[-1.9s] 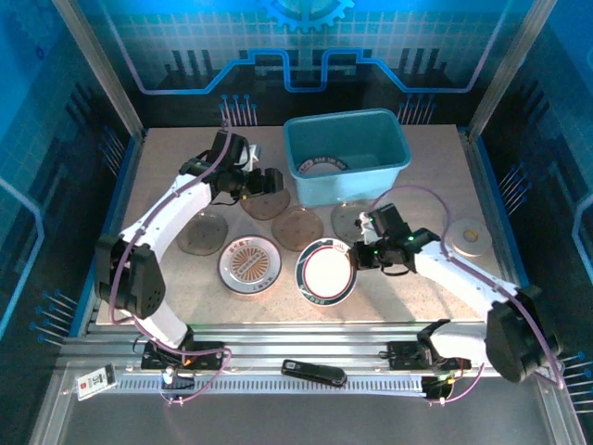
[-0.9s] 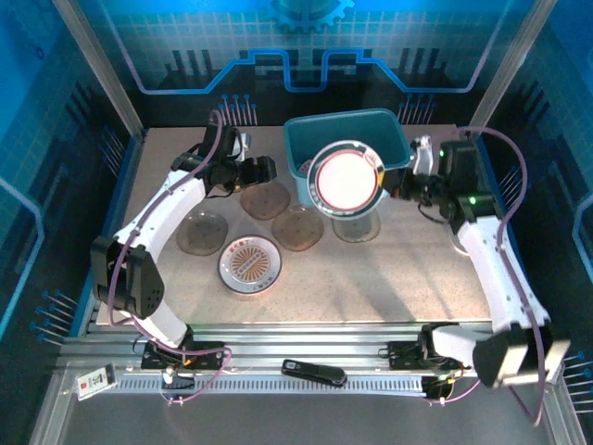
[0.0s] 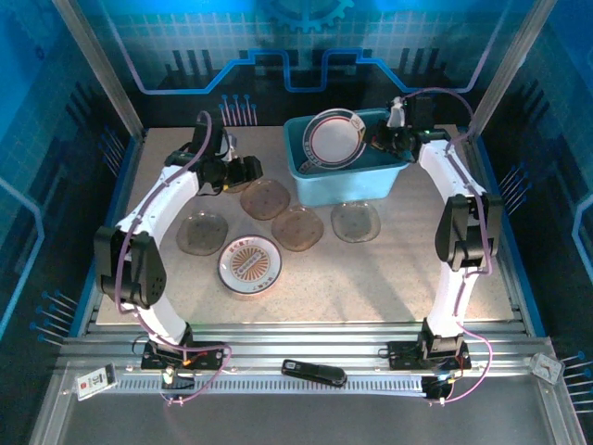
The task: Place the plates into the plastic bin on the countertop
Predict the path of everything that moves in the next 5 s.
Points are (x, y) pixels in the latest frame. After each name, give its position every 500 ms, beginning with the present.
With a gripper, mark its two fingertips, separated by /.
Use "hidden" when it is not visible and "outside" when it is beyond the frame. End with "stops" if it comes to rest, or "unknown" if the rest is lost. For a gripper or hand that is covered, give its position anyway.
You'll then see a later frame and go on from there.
white plate with green and red rim: (335, 139) (323, 154) (321, 160) (323, 167) (325, 172) stops
robot's left gripper: (234, 181)/(258, 173) (235, 181)/(259, 173) (235, 181)/(259, 173) (234, 183)/(258, 176) (230, 187)/(255, 181) (210, 212)/(237, 205) (201, 251)/(228, 239) (205, 274)/(229, 261) (214, 276)/(236, 264) (215, 276)/(228, 269) (225, 269)/(232, 266)
robot's right gripper: (362, 138)/(362, 138) (349, 153)/(349, 153) (346, 158)/(346, 159) (345, 163)/(345, 164) (341, 160)/(354, 164) (343, 139)/(363, 144) (346, 141)/(367, 144) (349, 171)/(371, 173) (351, 185)/(372, 186) (349, 190)/(370, 191) (349, 194)/(370, 195)

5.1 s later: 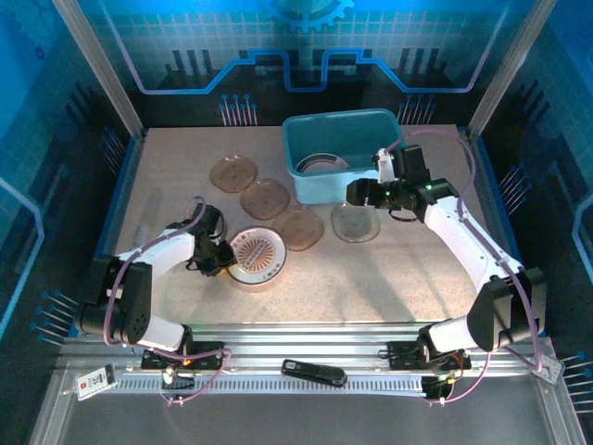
white plate with orange sunburst: (256, 255) (257, 254) (251, 252) (251, 232) (259, 214) (270, 198) (276, 193) (279, 192) (279, 190) (309, 136) (322, 137)
robot's left gripper: (226, 268)/(232, 265) (228, 265)/(230, 264) (223, 256)/(223, 256) (222, 239)/(222, 239) (224, 211)/(225, 211) (236, 202)/(237, 202) (243, 199)/(243, 199) (245, 197)/(245, 197) (244, 197)/(247, 196) (239, 174)/(259, 167) (241, 177)/(261, 169)
robot's right gripper: (349, 194)/(371, 196) (349, 196)/(370, 197) (346, 196)/(368, 198) (360, 192)/(382, 194) (357, 199)/(372, 200) (318, 197)/(330, 197) (310, 189)/(319, 190) (308, 188)/(312, 189) (310, 188)/(310, 188) (334, 142)/(335, 142) (351, 137)/(351, 137)

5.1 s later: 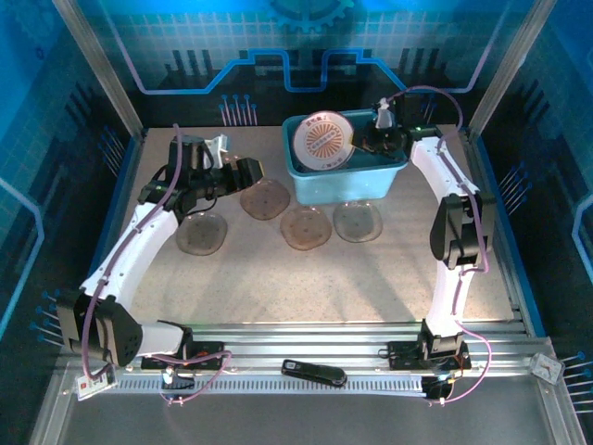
white plate with orange sunburst: (323, 141) (322, 152) (323, 159) (324, 165) (326, 170) (325, 174) stops
robot's left gripper: (242, 179)/(261, 171) (243, 184)/(262, 176) (242, 186)/(262, 178) (241, 188)/(260, 179) (240, 190)/(260, 181) (240, 190)/(260, 182) (229, 194)/(250, 184) (201, 222)/(220, 206) (191, 246)/(205, 226) (191, 256)/(205, 236) (193, 260)/(205, 243)
robot's right gripper: (350, 142)/(351, 142) (348, 153)/(349, 153) (348, 160)/(348, 160) (349, 165)/(350, 166) (349, 168)/(352, 169) (345, 166)/(359, 170) (345, 152)/(363, 157) (358, 146)/(379, 149) (362, 186)/(381, 188) (360, 193)/(379, 196) (357, 195)/(375, 198)

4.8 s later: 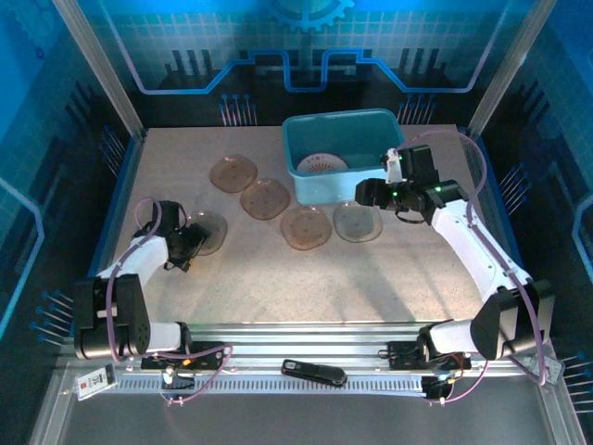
grey transparent plate: (202, 233) (202, 234) (205, 229) (216, 219) (249, 207) (282, 195) (284, 192) (294, 183) (331, 141) (326, 134) (321, 151)
robot's left gripper: (192, 259)/(206, 239) (193, 260)/(201, 249) (195, 251)/(196, 250) (195, 236)/(195, 236) (224, 206)/(224, 206) (254, 201)/(254, 201) (258, 195)/(258, 195) (244, 188)/(267, 187) (237, 186)/(267, 184) (230, 193)/(260, 189) (235, 198)/(264, 194)
robot's right gripper: (358, 194)/(377, 197) (353, 193)/(371, 196) (350, 194)/(369, 196) (350, 197)/(369, 199) (306, 193)/(324, 186) (306, 190)/(323, 184) (312, 185)/(314, 185) (317, 182)/(318, 182) (360, 138)/(361, 139) (345, 129)/(345, 129) (339, 146)/(340, 146)

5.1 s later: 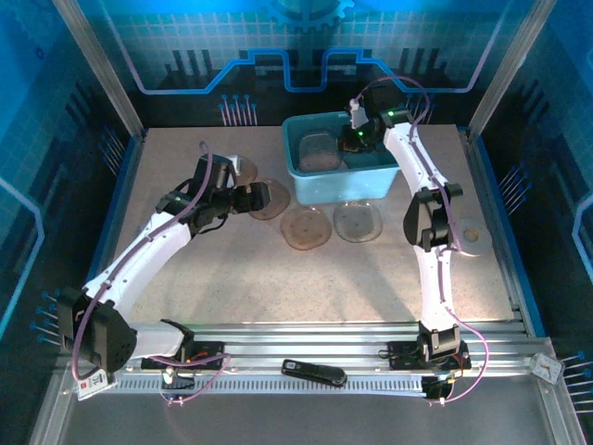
grey transparent plate: (321, 155) (319, 164) (320, 172) stops
robot's left gripper: (235, 199)/(264, 194) (237, 200)/(265, 196) (239, 196)/(268, 192) (240, 197)/(268, 192) (242, 221)/(269, 213) (258, 239)/(280, 228) (272, 237)/(289, 227) (279, 237)/(292, 230) (283, 235)/(287, 233) (280, 237)/(280, 237) (270, 230)/(270, 230)
robot's right gripper: (339, 148)/(339, 148) (338, 163)/(338, 163) (338, 168)/(341, 169) (334, 166)/(350, 168) (340, 143)/(366, 143) (355, 186)/(382, 184) (385, 204)/(410, 205) (382, 205)/(400, 206) (381, 205)/(396, 206) (378, 206)/(393, 207) (345, 209)/(359, 207)

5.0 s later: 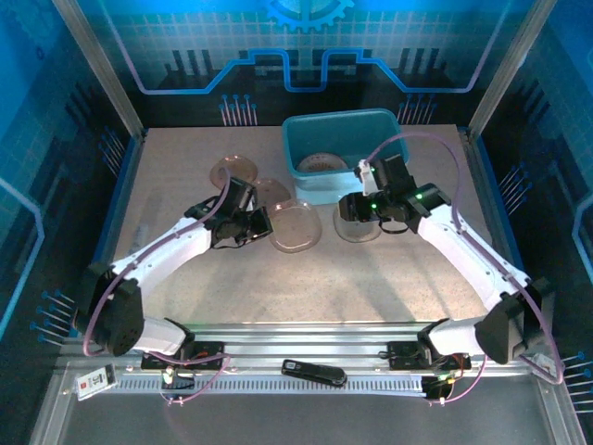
brown transparent plate: (294, 226) (291, 220) (290, 213) (291, 211) (293, 211) (300, 189) (318, 144) (323, 133) (322, 143) (320, 159) (319, 169)
robot's left gripper: (269, 230)/(269, 230) (263, 221)/(263, 221) (263, 212)/(264, 212) (265, 210)/(266, 210) (263, 207)/(272, 206) (252, 199)/(276, 196) (251, 200)/(276, 196) (250, 208)/(274, 203) (252, 215)/(277, 211) stops
robot's right gripper: (343, 209)/(358, 207) (321, 207)/(335, 205) (317, 207)/(330, 205) (316, 209)/(322, 209) (318, 208)/(319, 208) (324, 190)/(324, 190) (346, 145)/(346, 145) (347, 130)/(348, 130) (342, 144)/(342, 144) (340, 160)/(340, 160) (338, 168)/(340, 168)

